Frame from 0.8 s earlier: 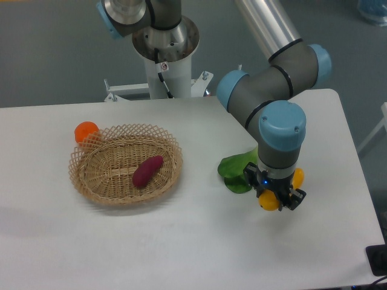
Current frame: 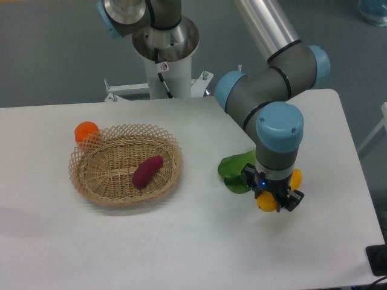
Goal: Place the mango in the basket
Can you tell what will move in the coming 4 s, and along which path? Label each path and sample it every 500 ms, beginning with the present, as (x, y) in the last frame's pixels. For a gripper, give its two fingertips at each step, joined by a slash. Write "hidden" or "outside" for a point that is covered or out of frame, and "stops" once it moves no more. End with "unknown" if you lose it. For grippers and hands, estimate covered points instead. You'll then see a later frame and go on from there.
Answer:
yellow mango: (279, 190) (254, 189) (219, 186) (172, 182) (130, 177) (115, 174) (108, 183) stops
gripper: (278, 208)/(260, 198) (261, 209)/(244, 198) (217, 196)/(203, 183) (159, 196)/(148, 181) (118, 189)/(111, 173) (104, 186)/(98, 170) (95, 187)/(83, 162) (158, 192)/(135, 172) (248, 202)/(219, 184)

